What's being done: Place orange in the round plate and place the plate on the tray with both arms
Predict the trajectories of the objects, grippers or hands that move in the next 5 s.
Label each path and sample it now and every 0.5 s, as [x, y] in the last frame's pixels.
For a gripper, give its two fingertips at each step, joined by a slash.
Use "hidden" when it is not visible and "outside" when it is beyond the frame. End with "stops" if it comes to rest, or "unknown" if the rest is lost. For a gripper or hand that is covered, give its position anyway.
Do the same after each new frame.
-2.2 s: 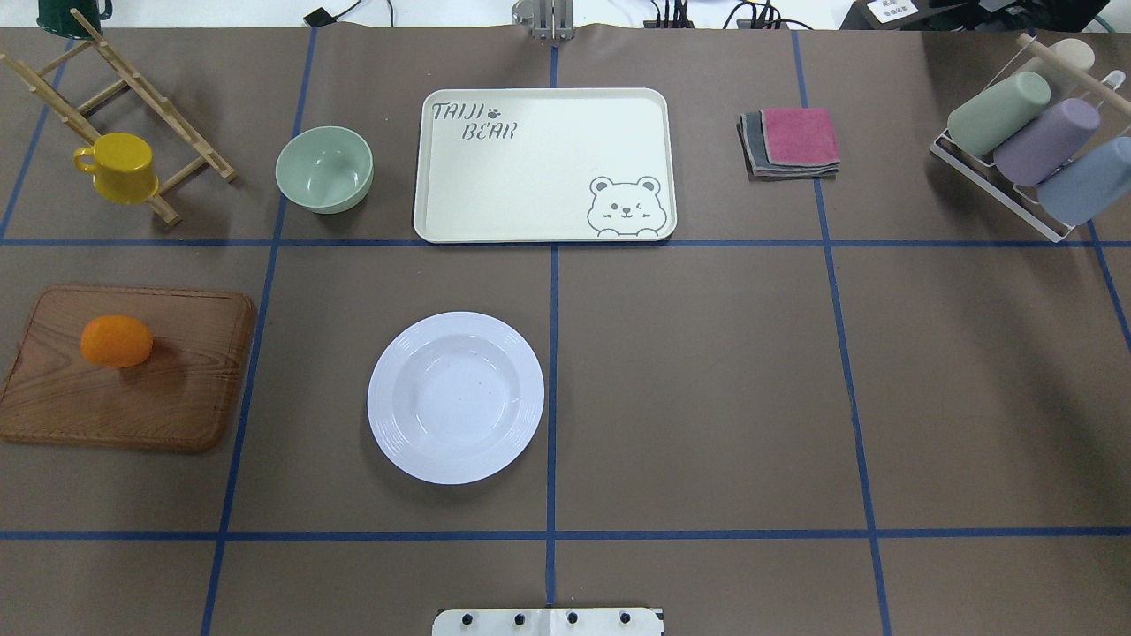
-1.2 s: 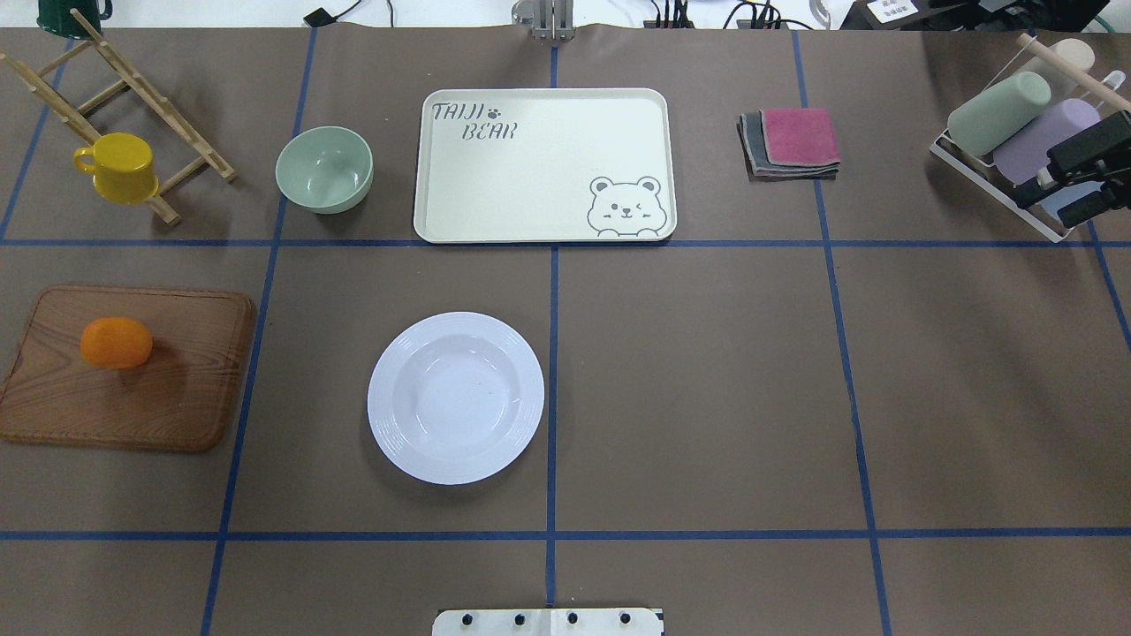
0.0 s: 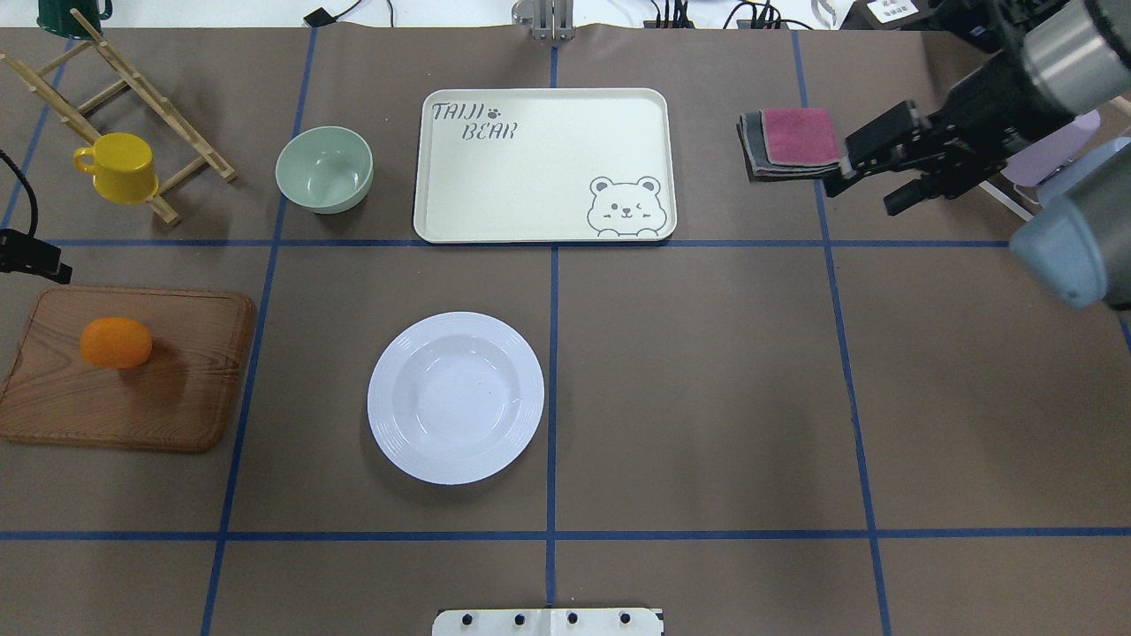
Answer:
orange: [117, 341] [117, 341] [117, 341] [117, 341] [117, 341] [119, 342] [128, 344] [188, 322] [309, 318] [393, 351] [416, 380]
robot's left gripper: outside/[60, 273] outside/[61, 274] [38, 286]/[108, 284] [76, 308]/[144, 305] [78, 320]/[146, 316] [82, 330]/[150, 327] [95, 337]/[154, 335] [135, 318]/[189, 314] [291, 305]/[345, 292] [376, 355]/[431, 340] [387, 377]/[441, 362]
robot's right gripper: [829, 190]/[884, 208] [709, 238]/[763, 254] [611, 296]/[663, 306] [572, 328]/[621, 334] [560, 340]/[608, 345] [559, 341]/[607, 345] [543, 337]/[591, 341] [536, 330]/[579, 333] [520, 338]/[562, 341] [513, 385]/[554, 385] [509, 408]/[548, 406]

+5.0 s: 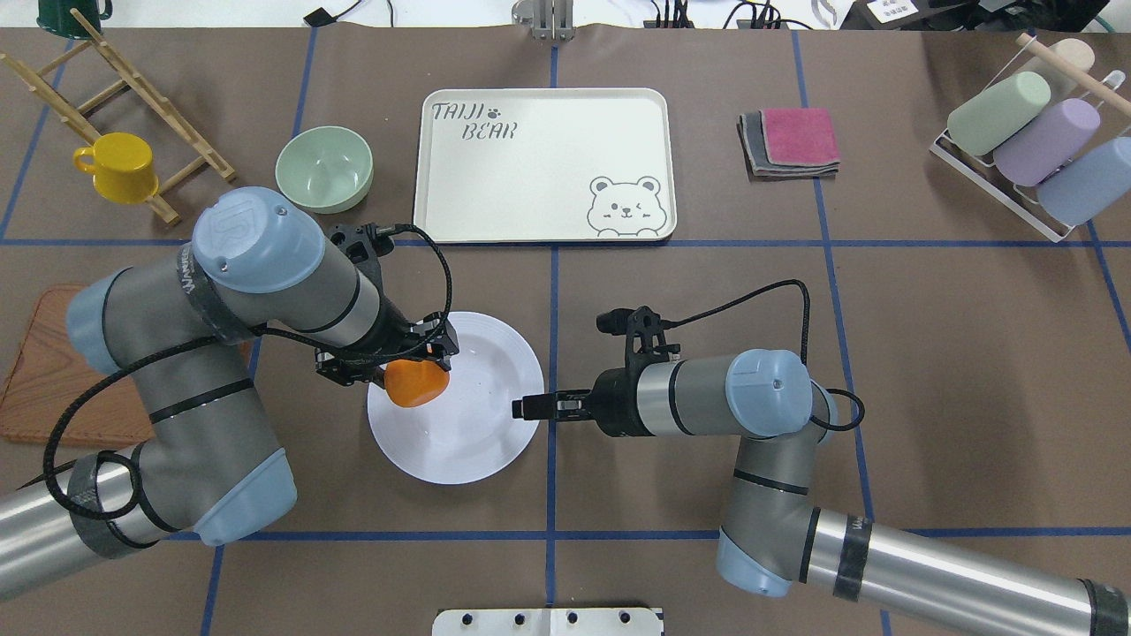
orange: [415, 378] [418, 391] [420, 398] [421, 414] [421, 428] [414, 411] [426, 330] [435, 282] [421, 214] [455, 136] [503, 99]
white round plate: [456, 397] [451, 397] [438, 396] [429, 397] [427, 396] [439, 382] [458, 347] [463, 304] [452, 236] [478, 162] [518, 125]
robot's left gripper: [386, 375]/[441, 360] [388, 385]/[443, 371] [392, 395]/[446, 382] [388, 395]/[451, 380] [377, 379]/[446, 361] [313, 368]/[393, 356] [242, 358]/[327, 353] [185, 339]/[270, 340] [172, 329]/[257, 333] [108, 291]/[193, 304] [94, 280]/[178, 294]
robot's right gripper: [511, 407]/[550, 406] [503, 407]/[533, 406] [491, 404]/[515, 404] [494, 404]/[504, 404] [495, 401]/[502, 400] [504, 384]/[509, 385] [521, 348]/[525, 350] [520, 291]/[522, 292] [510, 240]/[512, 242] [530, 176]/[531, 179] [558, 153]/[559, 156]

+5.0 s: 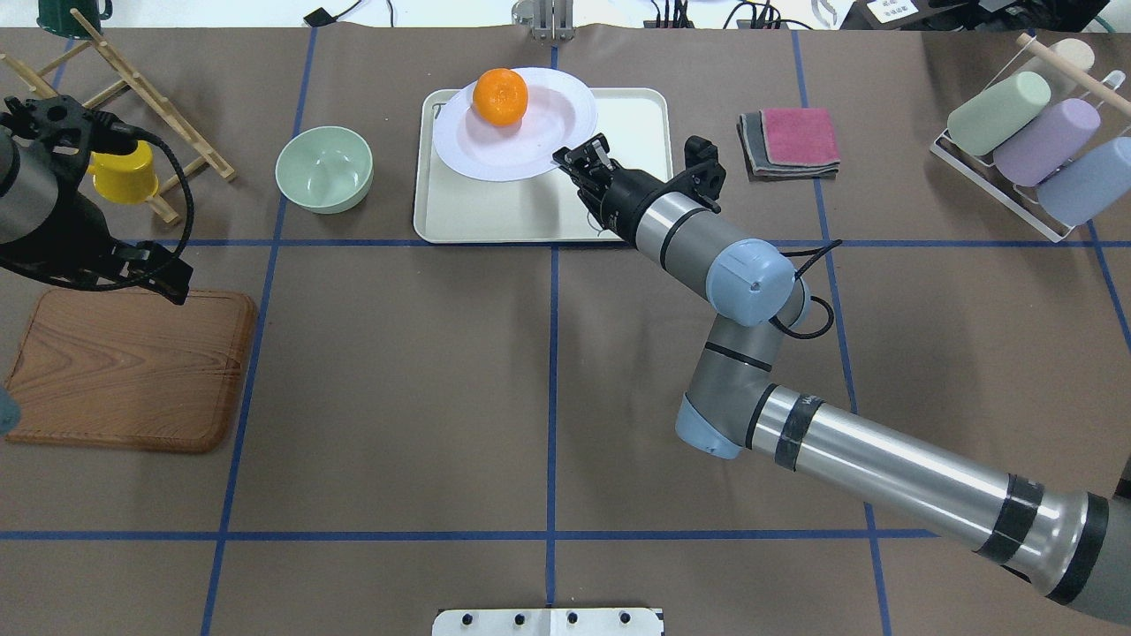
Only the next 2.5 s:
orange: [500, 97] [526, 120] [530, 125] [551, 143] [564, 164] [565, 166]
white round plate: [516, 124] [540, 140] [543, 153] stops
robot's left gripper: [94, 280]/[178, 295] [92, 278]/[176, 293] [90, 277]/[174, 291] [76, 264]/[160, 281] outside/[74, 251] outside
robot's right gripper: [555, 153]/[556, 156] [571, 155]/[575, 169] [558, 150]/[581, 195] [583, 157]/[630, 193] [717, 149]/[776, 164] [939, 161]/[1008, 155]

